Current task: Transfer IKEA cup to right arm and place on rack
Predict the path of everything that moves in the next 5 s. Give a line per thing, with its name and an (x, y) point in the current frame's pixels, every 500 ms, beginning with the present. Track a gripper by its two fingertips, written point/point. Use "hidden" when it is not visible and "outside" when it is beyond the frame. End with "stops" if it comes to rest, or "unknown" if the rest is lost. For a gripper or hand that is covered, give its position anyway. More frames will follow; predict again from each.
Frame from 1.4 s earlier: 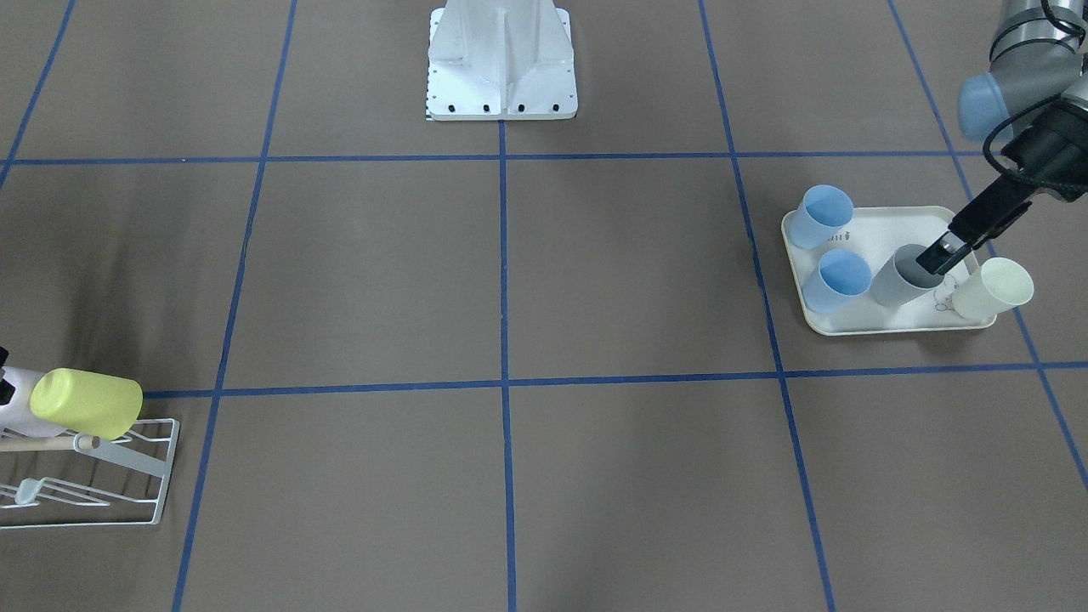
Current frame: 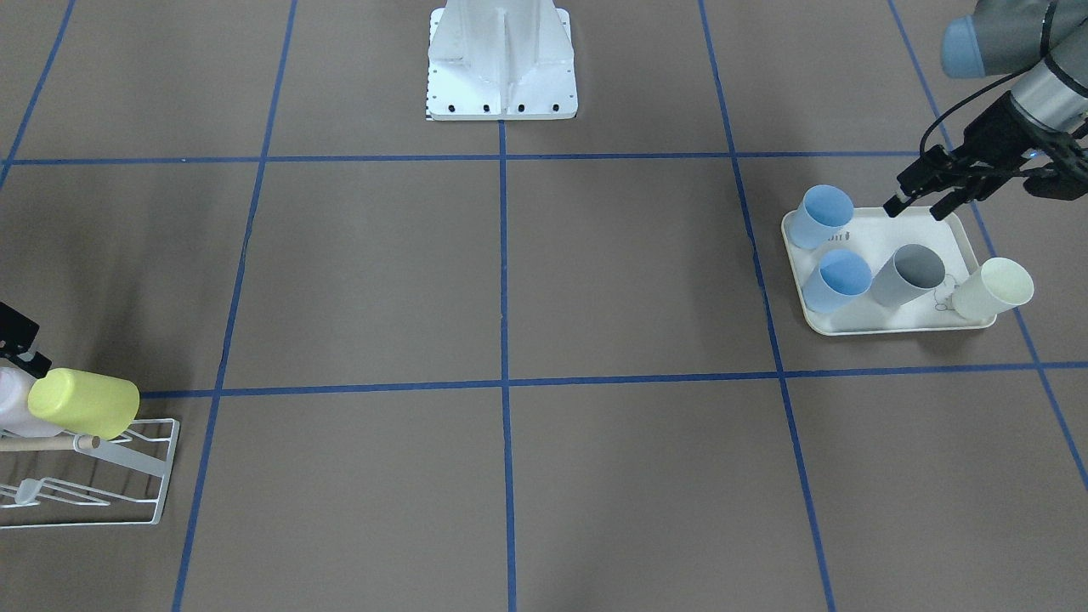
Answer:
light blue cup: (819, 218) (819, 218) (819, 218) (819, 218) (812, 209) (805, 200) (748, 188) (669, 174) (589, 160) (555, 136) (551, 104)
robot's left gripper: (933, 218)/(889, 214) (906, 206)/(859, 207) (897, 205)/(850, 207) (867, 203)/(822, 205) (833, 196)/(818, 196) (827, 180)/(825, 180) (778, 170)/(777, 170) (664, 154)/(663, 154) (593, 152)/(592, 152) (568, 132)/(567, 131) (550, 109)/(550, 108)
robot's right gripper: (42, 371)/outside (51, 367)/outside (52, 367)/outside (54, 366)/outside (55, 365)/outside (54, 365)/outside (67, 356)/outside (173, 293)/(109, 311) (266, 230)/(216, 259) (346, 156)/(313, 200) (423, 98)/(397, 155)

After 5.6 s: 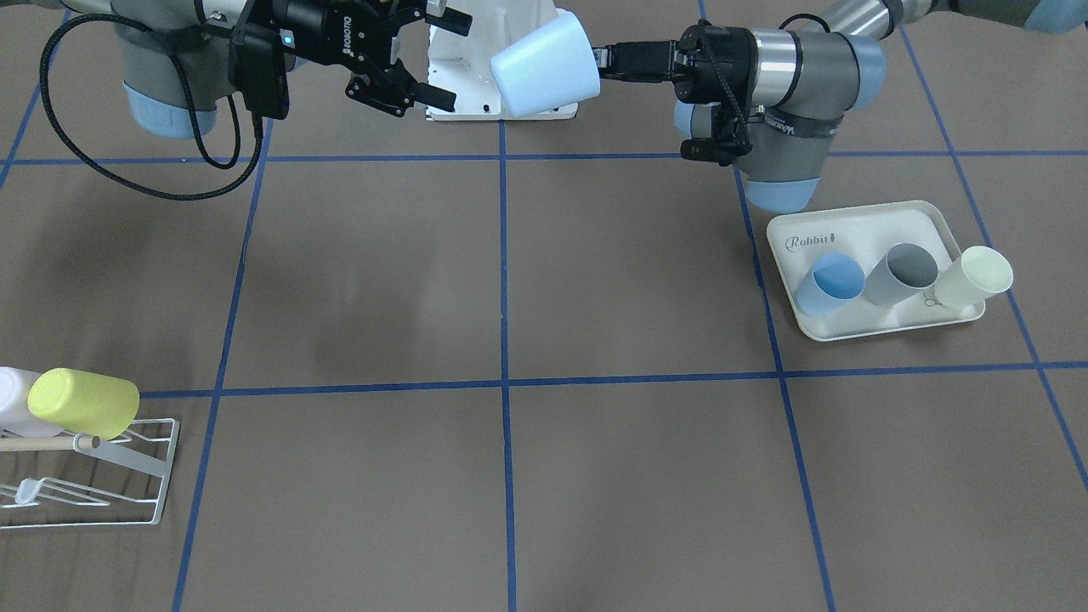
light blue cup: (546, 66) (544, 48) (543, 30) (543, 19) (546, 15) (548, 11) (513, 41) (422, 123) (332, 204) hidden hidden
robot's left gripper: (564, 61)/(564, 61) (564, 27)/(564, 27) (562, 12)/(563, 12) (559, 5)/(560, 5) (559, 2)/(560, 2) (559, 6)/(562, 5) (570, 12)/(591, 6) (635, 72)/(671, 51) (717, 183)/(721, 155) (856, 255)/(832, 224) (1003, 292)/(958, 265)
robot's right gripper: (467, 37)/(452, 106) (504, 1)/(490, 77) outside/(507, 60) outside/(510, 58) outside/(517, 52) outside/(524, 43) outside/(523, 39) (490, 20)/(483, 77) (363, 157)/(347, 200) (187, 255)/(153, 283) outside

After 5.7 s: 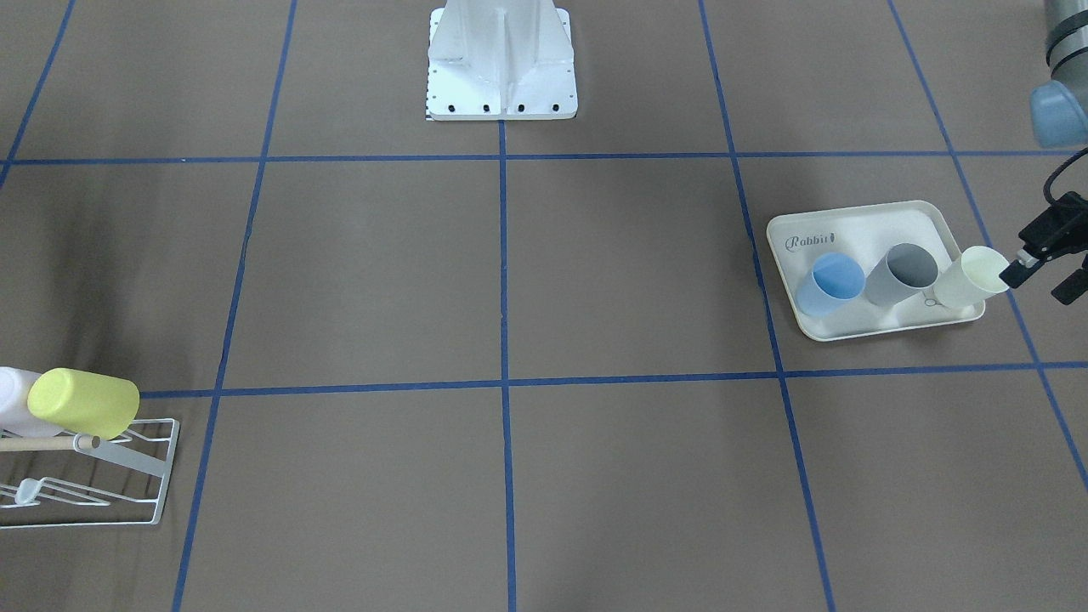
robot's left gripper: (1058, 300)/(1009, 284) (1057, 297)/(1009, 281) (1057, 296)/(1008, 280) (1056, 296)/(1008, 280) (1056, 296)/(1007, 280) (1056, 295)/(1008, 279) (1055, 294)/(1007, 279) (1056, 292)/(1008, 276) outside/(1041, 300) outside/(1057, 277) (1059, 259)/(1006, 262)

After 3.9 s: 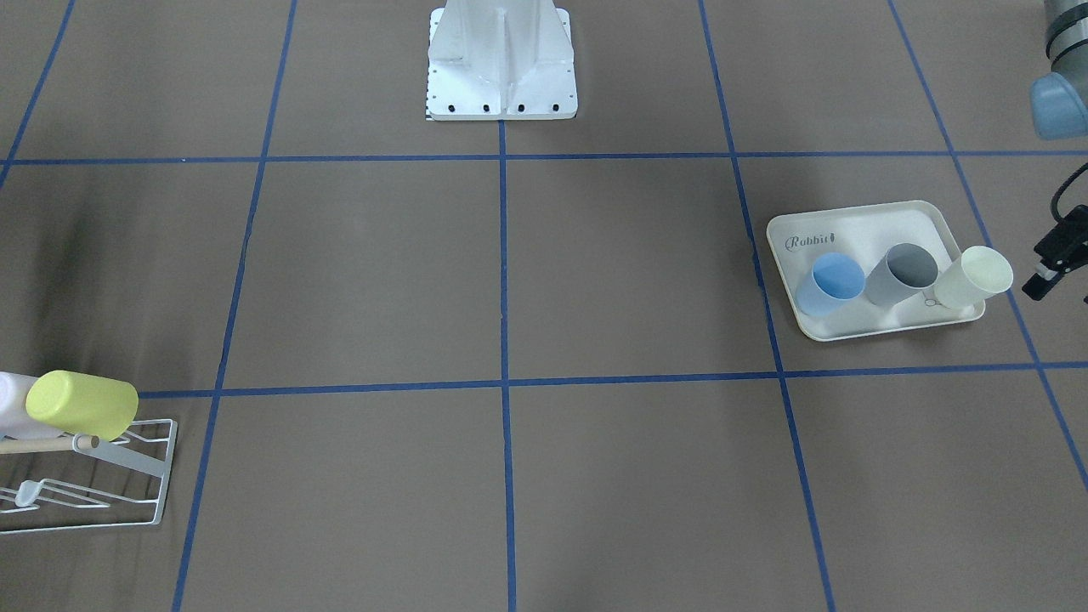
cream white cup: (972, 279) (972, 279) (972, 279) (973, 277) (975, 266) (976, 255) (973, 238) (963, 213) (941, 187) (826, 155) (687, 121)
robot's left gripper: (1086, 306)/(1030, 295) outside/(1059, 284) (1071, 259)/(1017, 262) (1037, 260)/(986, 264) (1012, 268)/(983, 271) (991, 263)/(990, 263) (1008, 233)/(1007, 233) (994, 205)/(992, 205) (935, 181)/(933, 181) (795, 161)/(794, 161) (635, 133)/(635, 133)
robot's right gripper: outside outside outside outside outside outside outside outside (96, 273)/(28, 297) (236, 214)/(184, 246) (341, 141)/(301, 189)

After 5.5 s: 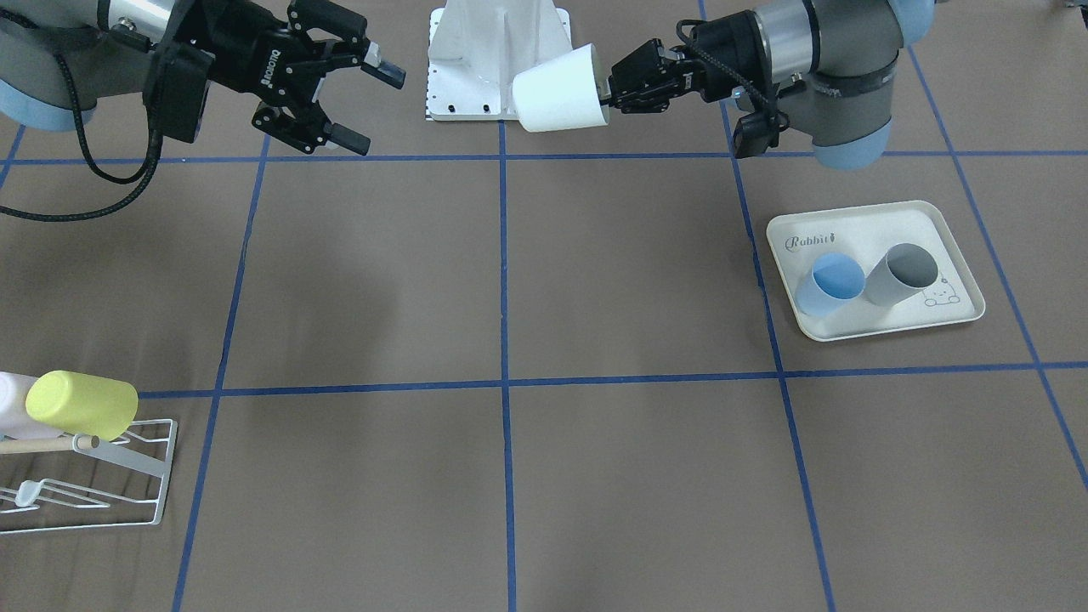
cream white cup: (561, 90) (546, 64) (532, 38) (519, 17) (515, 15) (514, 15) (515, 18) (506, 63) (431, 235) (299, 327) (160, 409)
robot's left gripper: (575, 105)/(575, 104) (543, 62)/(544, 61) (532, 36)/(533, 35) (523, 25)/(523, 24) (517, 25)/(518, 24) (515, 26)/(516, 25) (517, 38)/(528, 20) (587, 105)/(614, 75) (711, 223)/(718, 200) (852, 294)/(830, 274) (938, 325)/(902, 307)
robot's right gripper: (404, 86)/(371, 147) (454, 27)/(437, 97) outside/(470, 59) outside/(481, 53) outside/(485, 50) outside/(490, 44) outside/(494, 37) (495, 38)/(484, 89) (437, 202)/(403, 240) (311, 325)/(258, 345) (132, 424)/(66, 435)

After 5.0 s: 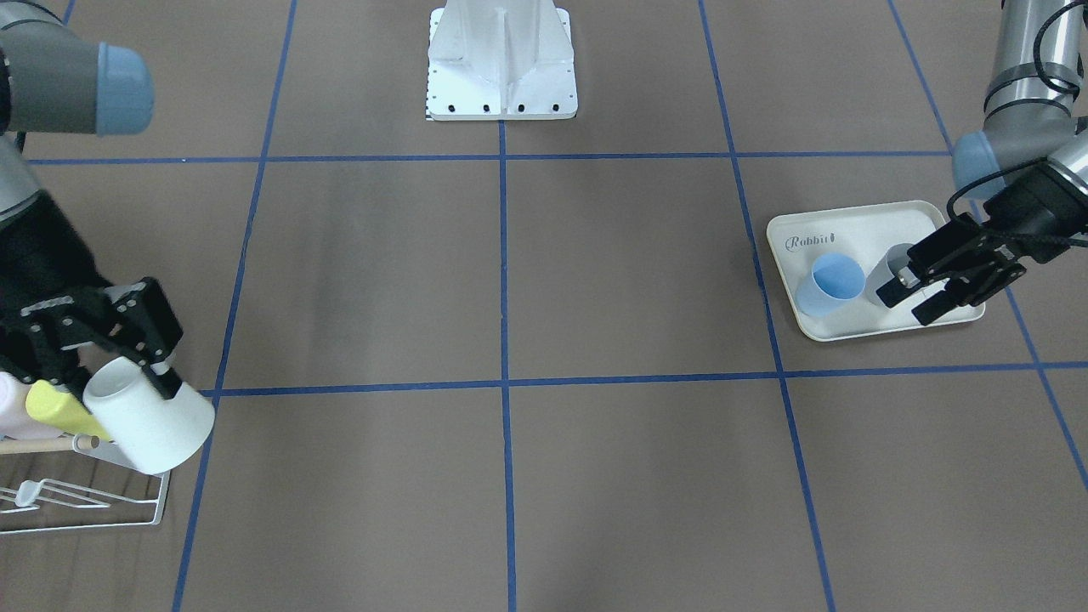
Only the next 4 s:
cream white cup: (150, 415) (31, 520) (4, 515) (3, 503) (24, 498) (53, 495) stops
robot's left gripper: (943, 326)/(906, 308) (969, 332)/(930, 318) (972, 332)/(934, 317) (971, 330)/(932, 315) (973, 329)/(934, 313) (984, 328)/(945, 313) (1011, 327)/(966, 316) (1041, 315)/(982, 311) (1002, 266)/(945, 266)
robot's right gripper: (121, 434)/(54, 444) (25, 513)/outside (4, 499)/outside (7, 491)/outside (31, 481)/outside (54, 471)/outside (57, 464)/outside (60, 450)/outside (65, 444)/outside

